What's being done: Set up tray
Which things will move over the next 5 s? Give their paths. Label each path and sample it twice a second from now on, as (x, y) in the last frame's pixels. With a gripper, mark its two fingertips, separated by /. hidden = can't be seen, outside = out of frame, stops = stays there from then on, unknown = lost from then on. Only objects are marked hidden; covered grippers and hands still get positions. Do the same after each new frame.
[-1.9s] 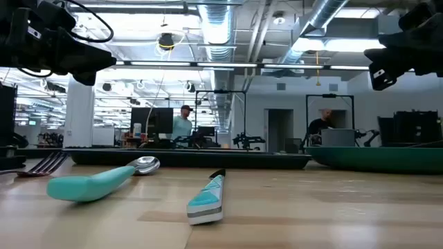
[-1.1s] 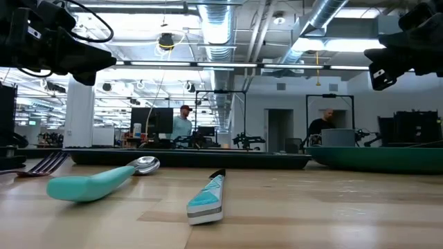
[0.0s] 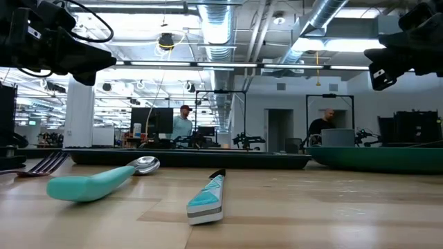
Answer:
grey mug: (336, 144) (336, 144) (336, 144) (336, 144) (336, 144) (336, 144) (336, 144) (336, 144) (336, 144) (341, 142) (334, 134)
robot's left gripper: (115, 60)/(111, 56) (115, 61)/(112, 54) (120, 66)/(119, 57) stops
robot's right gripper: (378, 46)/(366, 55) (378, 46)/(366, 55) (369, 33)/(358, 41) outside outside (285, 9)/(288, 18) (296, 66)/(303, 66) (323, 118)/(330, 116) (324, 130)/(331, 127) (329, 138)/(336, 136) (329, 134)/(329, 134)

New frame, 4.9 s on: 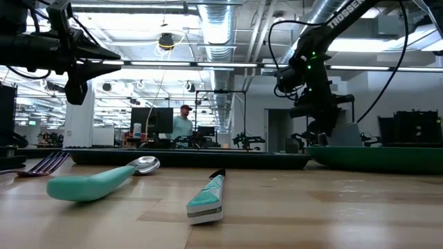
grey mug: (344, 141) (291, 107) (260, 116) (261, 128) (261, 139) (257, 141) (255, 142) stops
robot's right gripper: (330, 137)/(331, 137) (284, 98)/(284, 98) (254, 106)/(254, 106) (250, 127)/(250, 127) (252, 129)/(252, 129) (249, 135)/(249, 135) (245, 135)/(248, 136) (241, 110)/(251, 112) (252, 42)/(262, 49) (311, 72)/(318, 73) (352, 127)/(361, 126)

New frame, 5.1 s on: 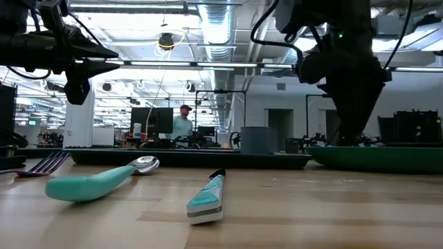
green plate: (381, 159) (381, 159) (381, 159) (377, 148) (372, 136) (323, 133) (273, 129) (242, 130) (239, 138) (235, 146) (233, 150)
robot's right gripper: (354, 130)/(362, 129) (351, 139)/(358, 138) (347, 157)/(351, 156) (357, 154)/(358, 154) (331, 123)/(331, 123) (294, 87)/(294, 87) (276, 71)/(276, 71) (264, 131)/(264, 131) (254, 130)/(253, 130) (257, 132)/(257, 132) (279, 70)/(287, 78)

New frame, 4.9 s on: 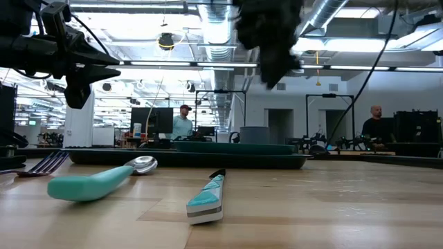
dark bowl: hidden hidden hidden hidden hidden hidden (351, 100) (321, 104) (272, 111) (240, 115) (236, 120)
robot's right gripper: (266, 83)/(270, 89) (346, 29)/(369, 41) outside outside outside outside (410, 92)/(410, 92) (282, 86)/(282, 86) (248, 93)/(248, 93) (238, 97)/(238, 97) (232, 101)/(232, 101)

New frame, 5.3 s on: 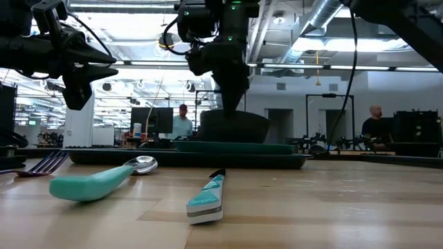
robot's left gripper: (118, 71)/(116, 62) (118, 71)/(116, 62) (118, 71)/(116, 62) (117, 69)/(115, 60) (114, 61)/(112, 51) (116, 44)/(113, 35) (110, 25)/(108, 16) (92, 43)/(91, 33) (33, 97)/(26, 90) outside outside
robot's right gripper: (232, 117)/(232, 117) (236, 118)/(236, 119) (234, 102)/(236, 104) (216, 32)/(222, 41) outside outside outside outside outside outside outside

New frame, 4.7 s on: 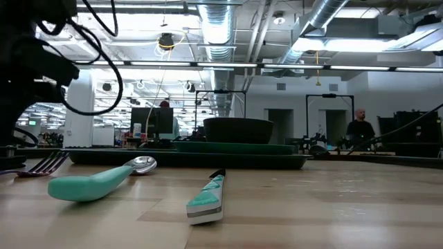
black napkin with tag: (11, 163) (11, 163) (13, 162) (18, 158) (33, 147) (71, 138) (106, 138) (128, 136) (138, 136) (141, 144) (142, 150)
robot's left gripper: outside outside (6, 165)/outside outside (52, 131)/(52, 131) (105, 115)/(105, 115) (140, 115)/(140, 115) (149, 116)/(149, 116) (154, 118)/(154, 118) (154, 124)/(154, 126) (160, 115)/(158, 123)

